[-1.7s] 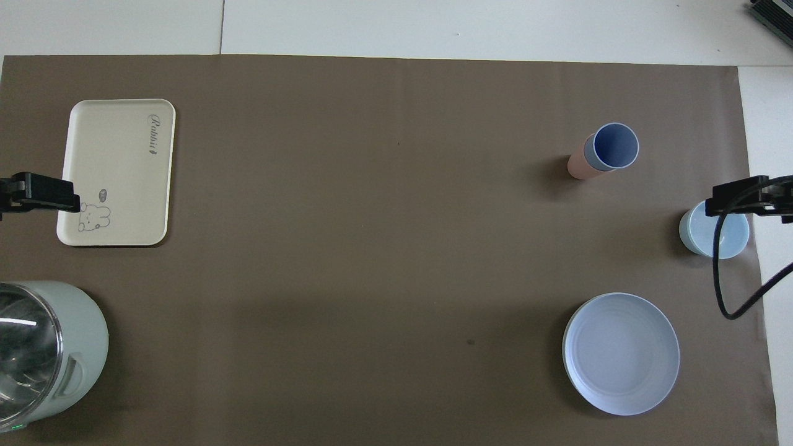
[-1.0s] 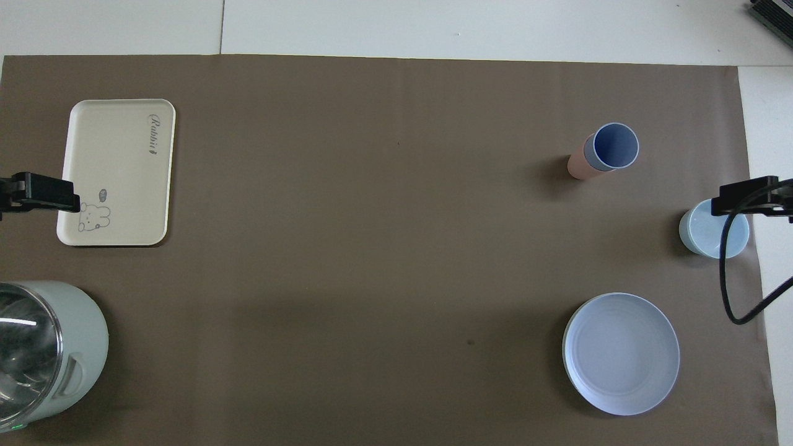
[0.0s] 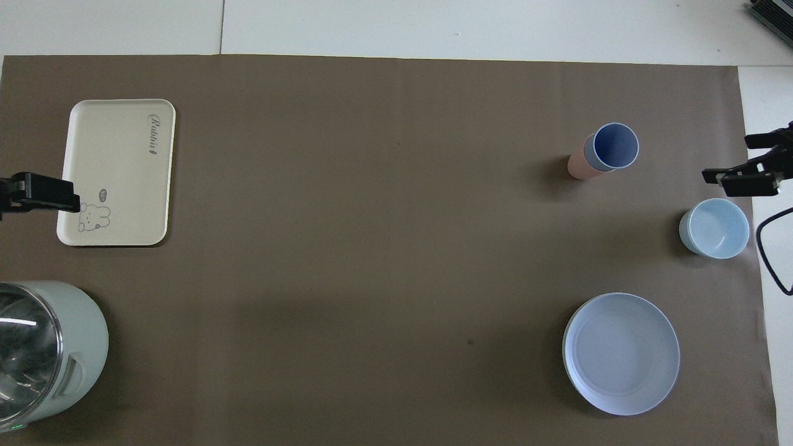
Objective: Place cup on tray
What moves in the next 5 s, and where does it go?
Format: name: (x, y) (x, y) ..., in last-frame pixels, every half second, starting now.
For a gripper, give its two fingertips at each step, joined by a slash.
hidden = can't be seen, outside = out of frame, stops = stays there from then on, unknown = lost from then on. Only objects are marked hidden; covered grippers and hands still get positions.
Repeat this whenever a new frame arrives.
blue ribbed cup: (606, 151) (606, 151) (606, 151) (606, 151) (606, 151) (605, 150) (605, 150) (604, 150) (603, 150) (606, 124) (601, 101)
pink cup: (596, 157) (596, 157) (596, 157) (596, 157) (596, 157) (595, 157) (595, 156) (594, 156) (593, 156) (596, 137) (591, 119)
robot's right gripper: (749, 141)/(708, 173) (678, 143)/(656, 177) (635, 152)/(620, 185) (621, 146)/(606, 180) (612, 144)/(597, 179) (608, 137)/(592, 173) (602, 138)/(585, 174) (595, 142)/(580, 177) (592, 143)/(579, 173) (600, 129)/(584, 158) (596, 104)/(571, 129)

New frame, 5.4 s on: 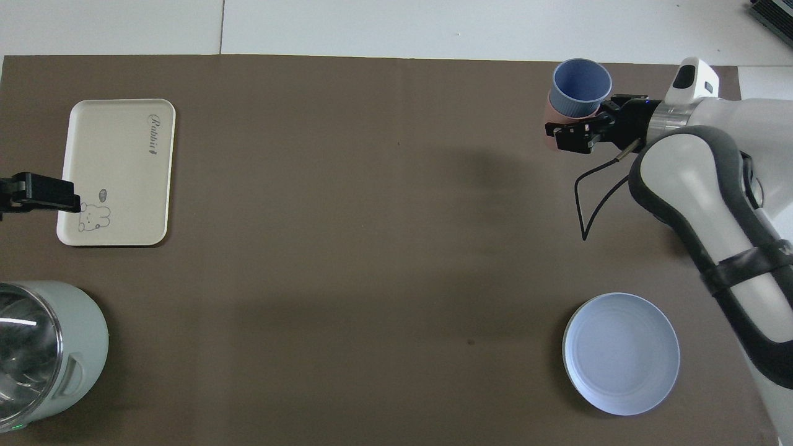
blue ribbed cup: (576, 94) (519, 107) (475, 128) (430, 157) (417, 174) (417, 181) (419, 182) (418, 183) (412, 176) (356, 137) (190, 88)
pink cup: (570, 116) (518, 131) (474, 152) (431, 181) (419, 196) (419, 201) (420, 202) (420, 202) (420, 202) (421, 201) (445, 183)
robot's left gripper: (72, 203)/outside (97, 189)/(27, 197) (185, 141)/(131, 162) (299, 79)/(258, 110) (378, 104)/(336, 128) (408, 153)/(369, 167) (401, 173)/(375, 182) (395, 181)/(392, 182) (388, 174)/(385, 175) (324, 130)/(321, 132) (145, 79)/(142, 81)
robot's right gripper: (573, 110)/(541, 128) (528, 128)/(490, 138) (476, 154)/(436, 162) (449, 177)/(407, 184) (441, 197)/(399, 205) (444, 199)/(402, 207) (444, 199)/(402, 208) (443, 200)/(401, 209) (441, 201)/(399, 210) (444, 199)/(402, 208) (473, 175)/(431, 186)

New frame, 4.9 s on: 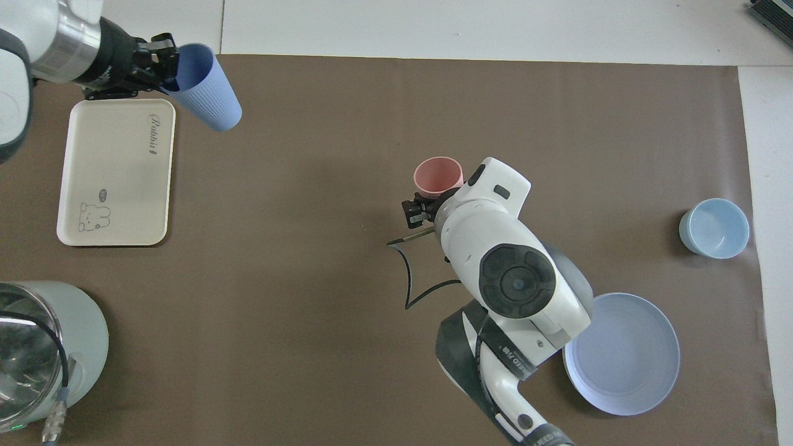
blue ribbed cup: (204, 87) (67, 99) (72, 146) (87, 153) (96, 157) stops
pink cup: (437, 188) (508, 135) (581, 127) (592, 137) (599, 149) (600, 152) stops
robot's left gripper: (167, 83)/(164, 85) (22, 91)/(18, 92) (37, 144)/(34, 144) (64, 153)/(61, 153) (77, 144)/(48, 150) (75, 120)/(17, 128) (121, 146)/(54, 154) (90, 209)/(11, 218) (76, 236)/outside (90, 199)/(17, 205) (100, 200)/(30, 206)
robot's right gripper: (464, 184)/(422, 194) (533, 125)/(493, 140) (590, 119)/(558, 139) (596, 133)/(572, 157) (602, 136)/(581, 164) (603, 140)/(583, 168) (605, 142)/(582, 173) (610, 137)/(587, 170) (629, 117)/(602, 152) (671, 115)/(636, 147) (731, 145)/(674, 154)

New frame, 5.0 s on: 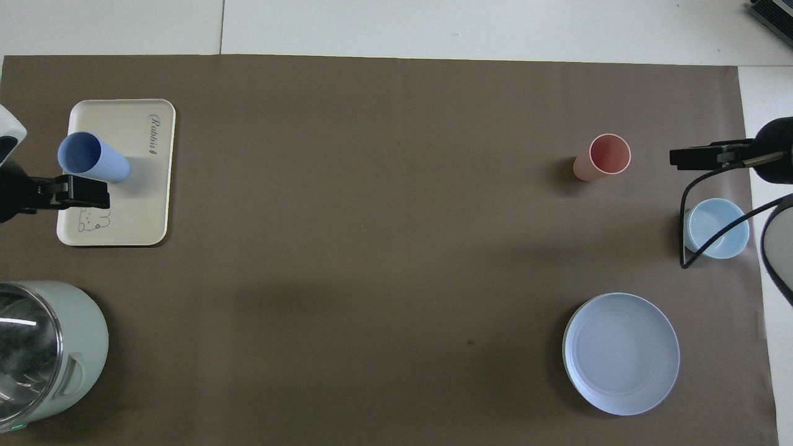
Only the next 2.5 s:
robot's left gripper: (101, 200)/(31, 205) (107, 176)/(39, 181) (111, 179)/(43, 184) (96, 175)/(25, 180) (91, 195)/(19, 199) (88, 199)/(16, 204)
robot's right gripper: (732, 147)/(675, 155) outside/(753, 208) outside/(728, 224) (785, 231)/(714, 226) stops

